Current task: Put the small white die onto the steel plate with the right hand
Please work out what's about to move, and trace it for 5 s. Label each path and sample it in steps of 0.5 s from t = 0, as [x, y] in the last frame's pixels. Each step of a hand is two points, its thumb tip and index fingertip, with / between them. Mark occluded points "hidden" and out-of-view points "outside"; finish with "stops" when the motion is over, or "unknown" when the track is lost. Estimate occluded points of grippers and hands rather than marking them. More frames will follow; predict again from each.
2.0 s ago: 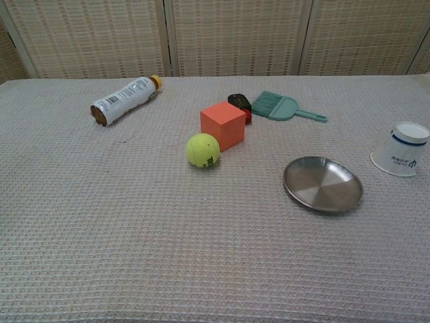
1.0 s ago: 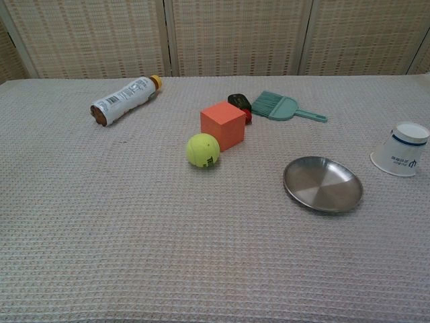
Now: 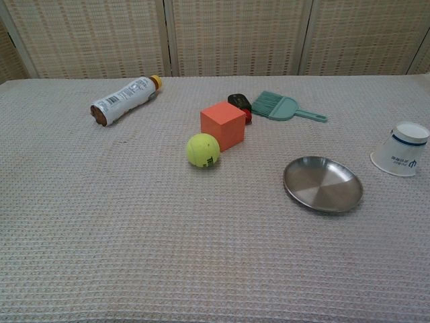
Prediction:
small white die: hidden hidden hidden hidden hidden hidden [372, 170] [348, 170] [318, 180] stops
right robot hand: outside outside outside outside outside outside [376, 177]/[370, 163] [373, 167]/[361, 144] [394, 152]/[366, 110] [404, 160]/[379, 126] [402, 153]/[388, 137]

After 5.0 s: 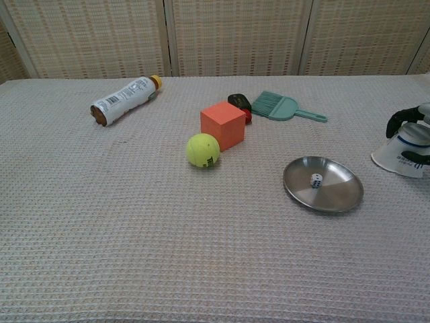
small white die: [316, 180] [316, 180] [316, 180] hidden hidden hidden hidden hidden hidden hidden [305, 194]
white paper cup: [404, 151] [364, 139] [343, 157] [334, 166] [327, 163] [325, 168] [337, 163] [330, 171] [334, 170] [337, 168] [326, 169]
round steel plate: [323, 184] [323, 184] [323, 184] [323, 184] [323, 183] [322, 186] [331, 182] [328, 187] [327, 187] [329, 186] [320, 200]
right robot hand: [402, 153]/[388, 137] [364, 142]/[351, 122] [344, 159]/[329, 140] [333, 168]/[318, 151] [323, 168]/[308, 152] [319, 173]/[305, 158] [330, 167]/[317, 154] [321, 173]/[309, 161] [325, 172]/[313, 161] [327, 172]/[314, 161] [317, 170]/[304, 158]

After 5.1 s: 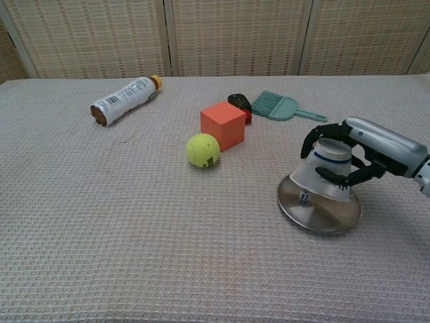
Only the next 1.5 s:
white paper cup: [325, 170] [360, 156] [395, 153] [400, 160]
right robot hand: [316, 170]/[302, 157] [349, 159]/[337, 146] [381, 161]/[371, 143] [398, 171]/[378, 132]

